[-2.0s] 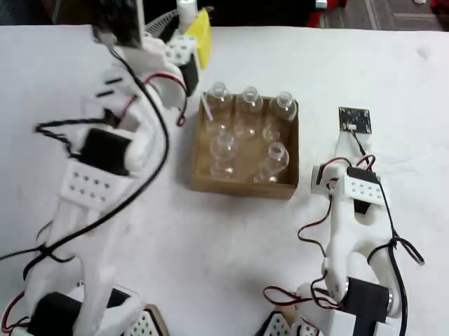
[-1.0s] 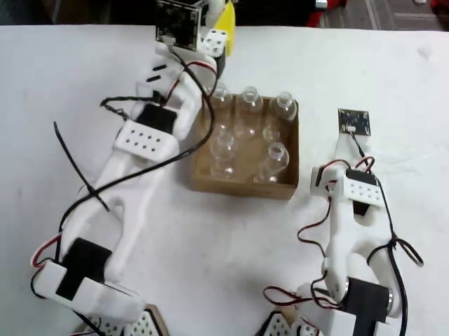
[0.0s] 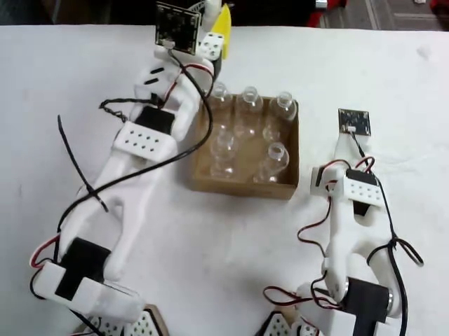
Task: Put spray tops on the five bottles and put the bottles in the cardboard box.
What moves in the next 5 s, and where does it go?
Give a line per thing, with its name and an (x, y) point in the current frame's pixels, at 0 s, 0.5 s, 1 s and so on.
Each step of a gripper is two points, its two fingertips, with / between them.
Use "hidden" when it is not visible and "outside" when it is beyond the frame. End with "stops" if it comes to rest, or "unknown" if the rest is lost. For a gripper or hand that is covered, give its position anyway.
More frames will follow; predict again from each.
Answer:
white spray top: (213, 24) (215, 37) (218, 51) (219, 63) (218, 73) (218, 87) stops
left gripper: (212, 0)/(227, 3) (214, 17)/(229, 20) (217, 33)/(232, 36) (218, 48)/(234, 52) (216, 58)/(232, 62) (215, 61)/(236, 64) (191, 46)/(215, 50) (132, 88)/(151, 96) (101, 149)/(112, 162) (107, 171)/(109, 193) (112, 175)/(116, 198)

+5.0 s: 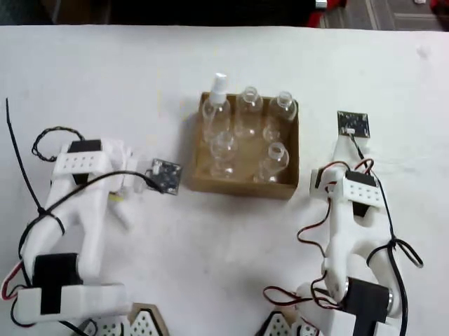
white spray top: hidden hidden hidden hidden hidden (138, 118) (156, 90) (210, 66) (217, 68) (218, 66) (222, 74)
white spray top: (119, 211) (109, 221) (109, 221) (109, 221) (109, 221) (109, 221) (109, 221) hidden hidden hidden hidden
left gripper: (112, 175)/(116, 198) (115, 183)/(117, 199) (110, 176)/(111, 190) (110, 162)/(113, 175) (129, 126)/(139, 138) (138, 100)/(156, 112) (133, 62)/(162, 60) (199, 45)/(220, 46) (210, 48)/(228, 50) (210, 47)/(229, 48) (215, 55)/(233, 58)

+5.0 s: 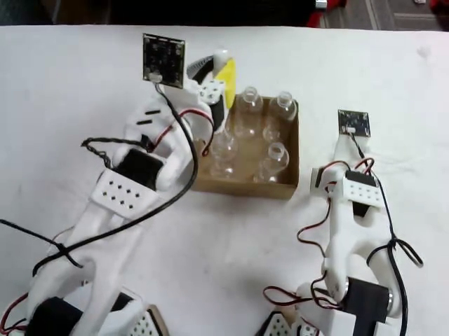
white spray top: (222, 74) (222, 85) (224, 100) (227, 115) (227, 130) (227, 139) stops
white spray top: hidden hidden hidden (109, 221) (109, 221) hidden (109, 221) (109, 221) (108, 222) (106, 225) (103, 232)
left gripper: (215, 55)/(233, 58) (215, 68)/(232, 71) (219, 85)/(236, 89) (222, 102)/(240, 106) (221, 115)/(241, 121) (202, 115)/(225, 123) (123, 133)/(139, 146) (64, 177)/(72, 194) (60, 195)/(64, 215) (93, 197)/(94, 217) (107, 202)/(107, 219)

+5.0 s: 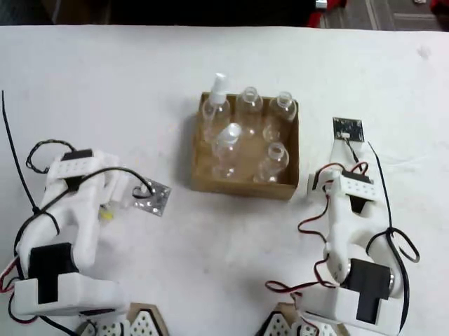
white spray top: (103, 232) (100, 241) (104, 242) hidden hidden (168, 148) (164, 190) (156, 165) stops
left gripper: (107, 202)/(107, 219) (91, 198)/(92, 216) (100, 225)/(98, 244) (105, 201)/(104, 216) (116, 165)/(119, 178) (159, 142)/(167, 156) (154, 108)/(161, 112) (100, 90)/(114, 91) (120, 141)/(129, 156) (133, 148)/(137, 169) (127, 148)/(132, 164)

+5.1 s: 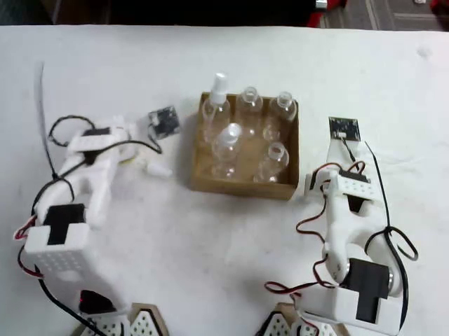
white spray top: (155, 168) (155, 168) (155, 168) hidden hidden hidden hidden hidden (189, 72) (259, 24) (253, 20)
left gripper: (126, 148)/(131, 163) (97, 161)/(99, 181) (134, 159)/(143, 179) (152, 159)/(162, 178) (156, 160)/(165, 174) (146, 145)/(154, 157) (144, 118)/(156, 130) (154, 90)/(171, 102) (188, 54)/(207, 63) (257, 7)/(275, 8) (250, 0)/(267, 1)

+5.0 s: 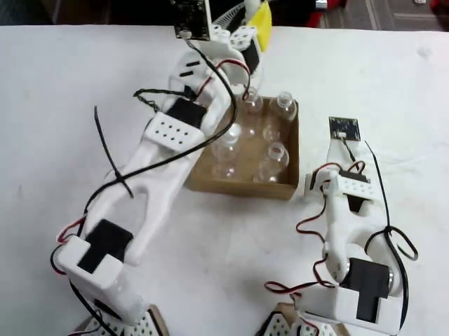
white spray top: (253, 20) (252, 22) (252, 24) (246, 15) (245, 13) (243, 22) (242, 26) (240, 19) (238, 23) (237, 34) (237, 41)
left gripper: (250, 0)/(267, 1) (249, 3)/(266, 4) (248, 7)/(265, 8) (244, 2)/(262, 2) (242, 0)/(259, 0) (240, 7)/(256, 7) (238, 10)/(254, 10) (236, 0)/(253, 0) (233, 5)/(250, 5) (232, 19)/(249, 18) (232, 27)/(249, 25)

